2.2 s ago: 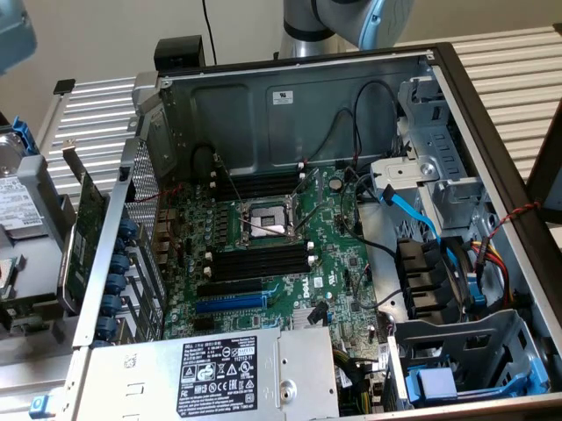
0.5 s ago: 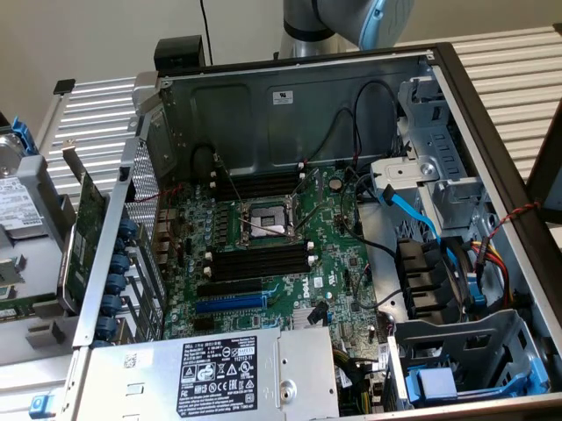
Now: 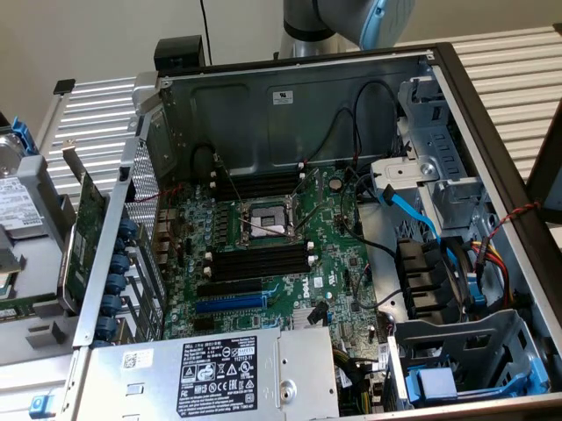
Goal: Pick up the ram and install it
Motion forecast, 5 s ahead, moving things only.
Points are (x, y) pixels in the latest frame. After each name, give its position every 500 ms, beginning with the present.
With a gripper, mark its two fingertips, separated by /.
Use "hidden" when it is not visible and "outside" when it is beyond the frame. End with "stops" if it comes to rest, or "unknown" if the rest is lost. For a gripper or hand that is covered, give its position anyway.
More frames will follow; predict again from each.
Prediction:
green RAM stick: hidden hidden (4, 221) (5, 197) (6, 177) (11, 172) (18, 168) (27, 163) (35, 159) (44, 155) (56, 152)
black robot gripper: outside outside outside outside outside outside outside outside outside (54, 153)/(59, 147) (66, 152)/(70, 146)

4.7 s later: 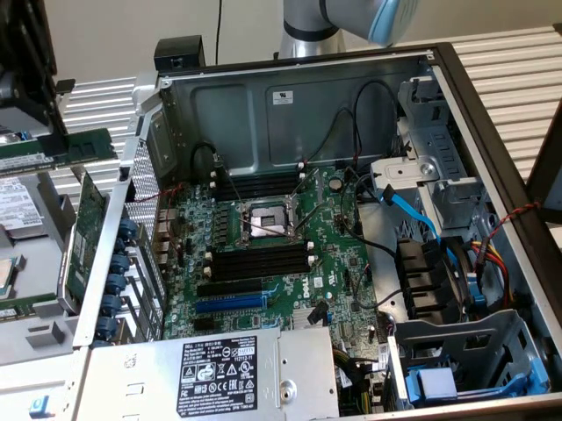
green RAM stick: (47, 153) (62, 152) (77, 150) (98, 142) (118, 135) (138, 127) (158, 120) (173, 118) (187, 117) (200, 117) (213, 116)
black robot gripper: (54, 153)/(59, 147) (73, 152)/(77, 146) (92, 150)/(96, 144) (112, 143)/(116, 137) (133, 136)/(135, 130) (153, 129)/(155, 123) (173, 122)/(175, 116) (188, 120)/(189, 115) (201, 119)/(202, 114) (215, 119)/(215, 114) (228, 119)/(228, 113)

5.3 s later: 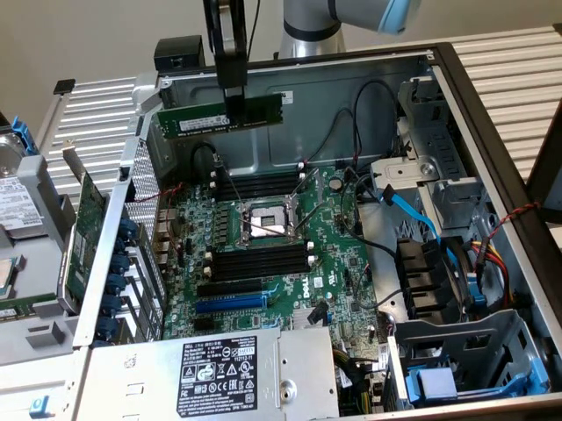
green RAM stick: (221, 116) (230, 122) (240, 131) (241, 138) (241, 144) (240, 146) (242, 151) (245, 159) (247, 163) (250, 168) (252, 173)
black robot gripper: (236, 118)/(236, 113) (244, 124)/(245, 119) (254, 132)/(254, 127) (255, 140)/(255, 135) (256, 146)/(256, 141) (255, 148)/(255, 143) (256, 154)/(256, 148) (259, 161)/(259, 156) (262, 166)/(262, 161) (264, 171)/(264, 166) (266, 175)/(266, 170)

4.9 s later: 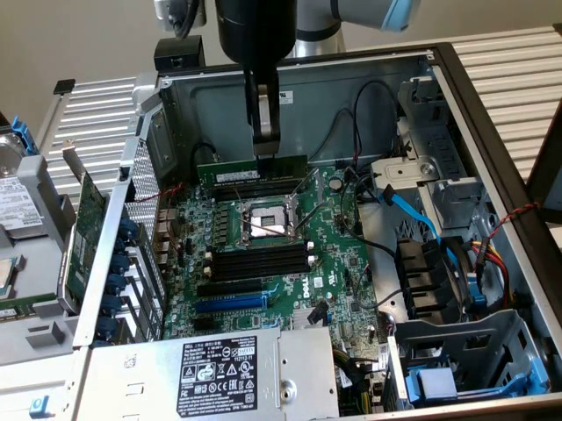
green RAM stick: (252, 172) (253, 176) (254, 181) (254, 184) (255, 189) (256, 196) (256, 202) (256, 209) (257, 214) (258, 219) (258, 223)
black robot gripper: (266, 175)/(266, 169) (267, 178)/(267, 173) (267, 182)/(267, 177) (268, 186)/(268, 180) (268, 191)/(268, 186) (269, 197)/(269, 192) (269, 204)/(269, 199) (270, 210)/(270, 205) (270, 215)/(270, 210) (271, 219)/(271, 214) (271, 224)/(271, 219)

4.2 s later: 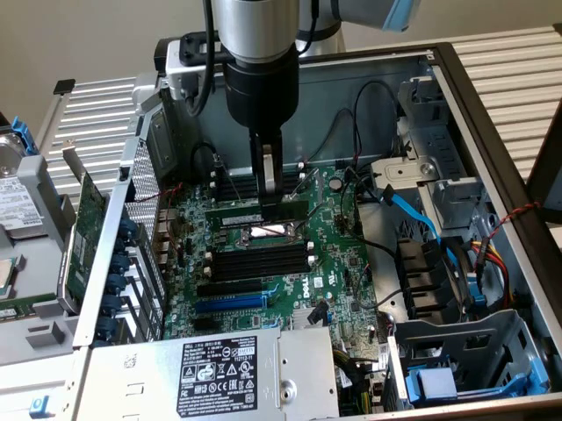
green RAM stick: (257, 216) (258, 220) (258, 225) (259, 230) (259, 232) (259, 234) (259, 237) (259, 239) (258, 241) stops
black robot gripper: (270, 217)/(270, 211) (271, 221)/(271, 216) (271, 226)/(271, 221) (271, 231)/(271, 226) (271, 234)/(271, 229) (271, 236)/(271, 231) (271, 239)/(271, 234) (271, 241)/(271, 236) (271, 242)/(271, 238) stops

